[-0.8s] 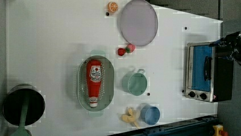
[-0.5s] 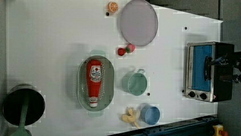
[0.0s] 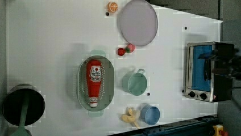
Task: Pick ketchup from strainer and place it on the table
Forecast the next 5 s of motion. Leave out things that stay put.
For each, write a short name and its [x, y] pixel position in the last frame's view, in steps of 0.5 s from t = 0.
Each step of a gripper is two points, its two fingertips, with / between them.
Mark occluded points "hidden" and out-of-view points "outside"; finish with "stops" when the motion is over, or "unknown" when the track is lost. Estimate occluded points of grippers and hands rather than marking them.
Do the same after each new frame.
red ketchup bottle: [94, 81] [94, 81] [94, 81] [94, 81] [95, 81] [97, 81] [100, 80] [111, 71] [146, 50] [178, 40] [189, 42]
robot gripper: [198, 57]/[212, 71] [135, 75]/[144, 76] [119, 79]/[129, 79] [103, 82]/[115, 83] [87, 86]/[100, 86] [89, 85]/[103, 85] [91, 83]/[106, 85] [99, 73]/[117, 76] [135, 51]/[151, 57] [168, 40]/[182, 46] [179, 43]/[193, 48]

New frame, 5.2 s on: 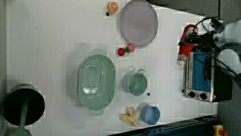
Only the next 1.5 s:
red ketchup bottle: [187, 44] [167, 59] [158, 67] [154, 69]
robot gripper: [178, 44]/[191, 50] [159, 59]/[171, 63] [153, 66]/[164, 71] [152, 66]/[163, 72]

